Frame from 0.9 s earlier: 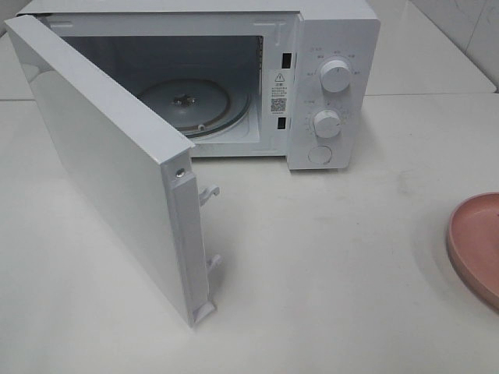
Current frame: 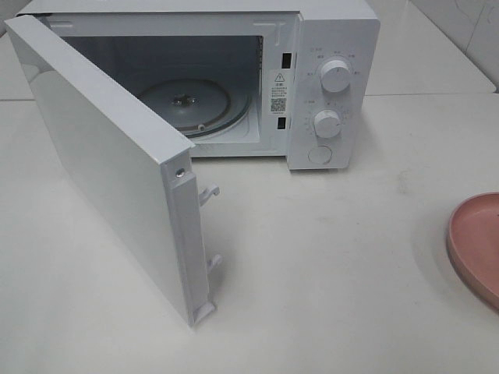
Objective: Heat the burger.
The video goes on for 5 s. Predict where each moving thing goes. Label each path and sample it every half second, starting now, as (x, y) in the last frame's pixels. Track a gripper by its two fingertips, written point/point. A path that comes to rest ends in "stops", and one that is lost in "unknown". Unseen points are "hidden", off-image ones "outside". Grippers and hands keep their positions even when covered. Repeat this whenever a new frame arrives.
white microwave door: (111, 162) (111, 162) (111, 162) (111, 162) (111, 162) (111, 162) (111, 162) (134, 145) (156, 119) (165, 100) (165, 98)
black robot gripper: outside outside outside outside outside outside (59, 129)/(62, 175) (95, 122)/(104, 163) (144, 108)/(164, 140) (183, 93)/(213, 115) (213, 82)/(244, 101)

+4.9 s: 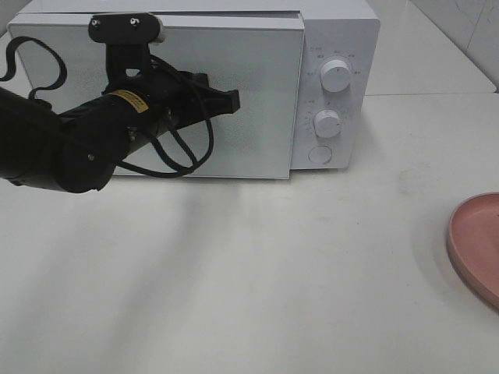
black robot gripper: (207, 82)/(238, 100) (239, 85)/(270, 102) (238, 105)/(266, 122) (236, 143)/(256, 162) (202, 205)/(208, 241) outside outside outside outside outside outside

